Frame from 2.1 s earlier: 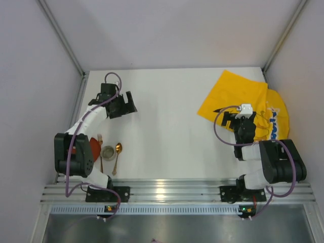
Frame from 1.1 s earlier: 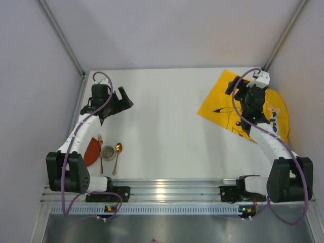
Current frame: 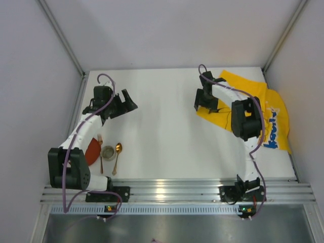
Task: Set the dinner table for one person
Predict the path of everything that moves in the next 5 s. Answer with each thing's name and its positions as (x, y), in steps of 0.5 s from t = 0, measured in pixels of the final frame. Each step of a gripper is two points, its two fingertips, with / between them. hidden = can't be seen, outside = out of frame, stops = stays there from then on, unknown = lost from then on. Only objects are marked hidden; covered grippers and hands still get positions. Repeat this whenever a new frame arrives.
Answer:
yellow Pikachu placemat: (246, 110) (233, 115) (209, 124) (207, 124) (207, 124) (202, 125) (178, 128) stops
robot's left gripper: (123, 112)/(137, 107) (124, 114)/(138, 108) (124, 114)/(138, 109) (147, 121)/(160, 119) (158, 120)/(168, 119) (160, 123)/(160, 123) (136, 127)/(136, 127) (109, 124)/(126, 119) (91, 140)/(105, 134) (101, 139)/(106, 136) (107, 148)/(113, 144)
robot's right gripper: (197, 111)/(209, 113) (191, 120)/(191, 120) (155, 129)/(169, 127) (164, 130)/(179, 125) (168, 132)/(183, 128) (169, 128)/(185, 124) (174, 123)/(190, 120) (177, 128)/(193, 124) (177, 129)/(193, 125) (180, 133)/(196, 129) (181, 134)/(196, 129)

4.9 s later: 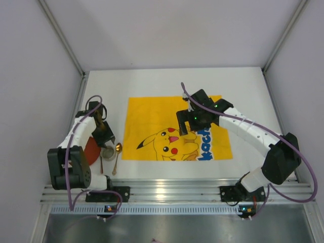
small grey cup: (108, 152) (105, 150) (120, 124) (149, 99) (160, 98) (167, 102) (175, 105) (197, 103) (205, 106) (212, 108) (212, 107)
robot's left gripper: (107, 147)/(113, 144) (111, 149)/(112, 149) (125, 118)/(125, 118) (162, 97)/(163, 97) (166, 93)/(166, 93) (168, 95)/(168, 94) (160, 101)/(168, 90) (119, 109)/(132, 100) (98, 129)/(112, 121) (92, 133)/(107, 126) (80, 145)/(96, 138)
robot's right gripper: (181, 134)/(196, 129) (181, 134)/(197, 129) (167, 119)/(181, 116) (151, 107)/(164, 107) (158, 101)/(171, 101) (164, 101)/(170, 101) (171, 107)/(178, 107) (203, 98)/(208, 101) (203, 104)/(207, 108) (207, 109)/(216, 115) (211, 104)/(221, 109)

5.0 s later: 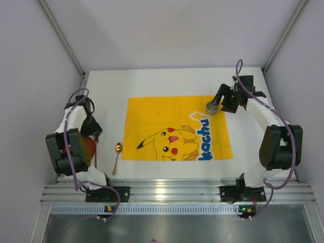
red round plate: (79, 151) (79, 151) (78, 151) (88, 132) (139, 114) (170, 124) stops
robot's left gripper: (80, 147)/(96, 139) (93, 147)/(95, 146) (94, 144)/(94, 144) (96, 121)/(96, 121) (163, 110)/(163, 110) (188, 126)/(188, 126) (178, 131)/(190, 135) (116, 139)/(130, 135) (110, 154)/(119, 149) (117, 155)/(125, 152) (118, 150)/(124, 149)
robot's right gripper: (211, 104)/(221, 109) (210, 108)/(221, 113) (210, 108)/(221, 114) (209, 107)/(222, 113) (214, 102)/(228, 110) (220, 112)/(236, 120) (220, 116)/(236, 124) (220, 118)/(235, 125) (219, 123)/(234, 131) stops

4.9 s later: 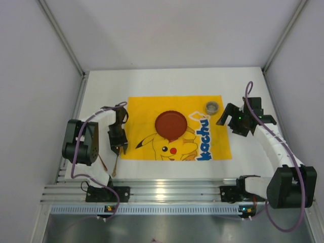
gold spoon: (116, 159) (116, 159) (116, 159) (110, 160) (110, 160) (110, 157) (116, 147) (146, 127) (189, 111) (193, 106) (193, 112)
robot's left gripper: (118, 155)/(124, 153) (117, 140)/(123, 139) (115, 147)/(122, 146) (118, 149)/(118, 148) (110, 146)/(121, 145) (114, 148)/(117, 148) (117, 148)/(117, 148) (147, 110)/(147, 110) (188, 89)/(188, 89) (189, 92)/(189, 92) (189, 96)/(189, 96)
robot's right gripper: (218, 123)/(233, 131) (216, 123)/(231, 131) (216, 121)/(231, 129) (216, 121)/(231, 129) (216, 121)/(231, 129) (216, 120)/(230, 128) (216, 120)/(230, 129) (211, 115)/(224, 123) (185, 116)/(194, 121) (186, 111)/(195, 115) (190, 110)/(200, 112)

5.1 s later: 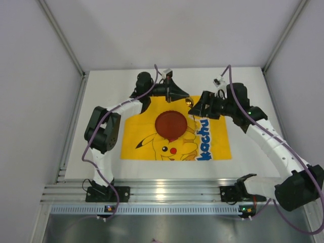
gold spoon: (193, 113) (192, 112) (203, 128) (199, 126) stops
copper fork: hidden hidden (98, 153) (98, 153) (98, 153) (99, 153) (103, 151) (110, 146) (146, 126) stops
robot's left gripper: (189, 95)/(189, 95) (188, 104)/(189, 94) (135, 112)/(148, 103) (103, 136)/(119, 128) (87, 143)/(102, 134) (90, 154)/(102, 147) (101, 149)/(101, 149) (102, 144)/(102, 144) (147, 122)/(147, 122) (146, 123)/(148, 123) (122, 116)/(139, 115)
robot's right gripper: (189, 112)/(199, 114) (187, 118)/(187, 118) (202, 131)/(202, 131) (198, 129)/(208, 128) (197, 126)/(207, 125) (198, 130)/(208, 129) (198, 129)/(207, 128) (195, 123)/(205, 122) (200, 125)/(211, 124) (207, 128)/(219, 128) (201, 121)/(220, 121)

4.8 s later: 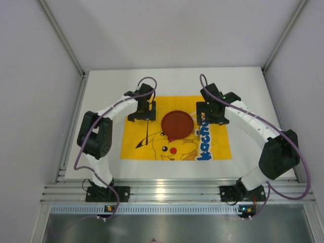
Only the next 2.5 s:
robot's left gripper: (134, 121)/(151, 121) (107, 128)/(123, 126) (108, 124)/(124, 124) (110, 119)/(125, 119) stops
robot's right gripper: (201, 124)/(219, 124) (205, 119)/(224, 120) (208, 118)/(226, 120) (210, 123)/(228, 125) (222, 125)/(241, 127) (227, 121)/(246, 123)

